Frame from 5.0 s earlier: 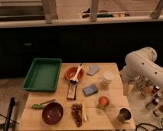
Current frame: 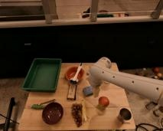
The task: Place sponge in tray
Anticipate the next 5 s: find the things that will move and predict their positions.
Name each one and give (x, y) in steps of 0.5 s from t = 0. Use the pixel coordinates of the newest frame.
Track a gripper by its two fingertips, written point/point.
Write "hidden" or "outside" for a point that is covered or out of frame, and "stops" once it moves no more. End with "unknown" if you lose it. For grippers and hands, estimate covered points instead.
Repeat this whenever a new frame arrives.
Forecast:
robot's right gripper: (95, 97)/(87, 81) (93, 97)/(85, 82) (91, 98)/(83, 83) (90, 98)/(83, 83) (89, 99)/(83, 84) (90, 99)/(84, 84) (90, 99)/(85, 84) (90, 100)/(86, 84) (91, 100)/(86, 85) (91, 100)/(87, 85) (91, 100)/(88, 85)

